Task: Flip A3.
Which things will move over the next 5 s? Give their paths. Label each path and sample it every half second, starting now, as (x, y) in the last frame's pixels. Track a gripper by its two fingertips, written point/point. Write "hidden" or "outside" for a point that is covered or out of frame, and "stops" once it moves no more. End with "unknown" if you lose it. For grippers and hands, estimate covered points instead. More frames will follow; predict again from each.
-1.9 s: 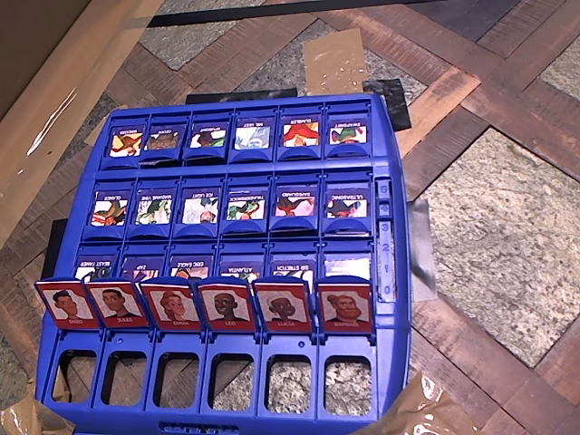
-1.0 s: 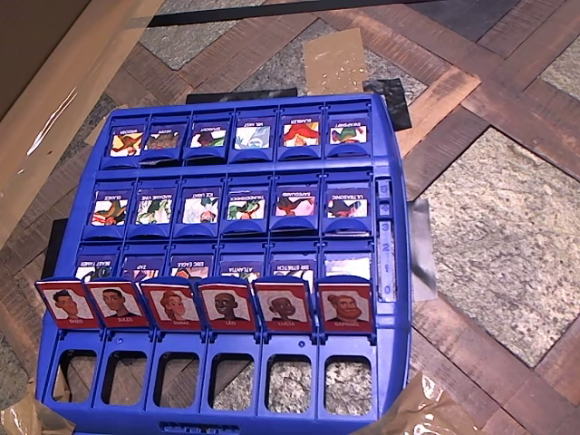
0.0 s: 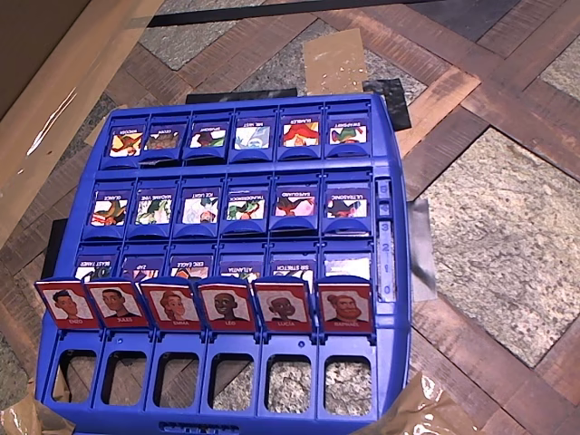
Léo character flip tile: (228, 305) (228, 305) (228, 305) (228, 305) (228, 305) (228, 305) (228, 305) (228, 305) (228, 307) (226, 316) (229, 363)
red robot gripper: outside outside outside outside outside outside (201, 150)/(194, 136) (211, 242)/(206, 227) (215, 277)/(209, 264) (214, 296)/(208, 283) (222, 305)/(216, 292)

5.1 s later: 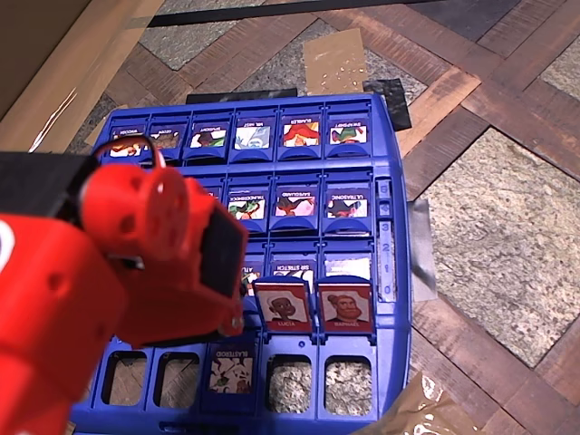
red robot gripper: (224, 306)/(217, 294) (186, 148)/(179, 134) outside outside outside outside outside outside outside outside outside

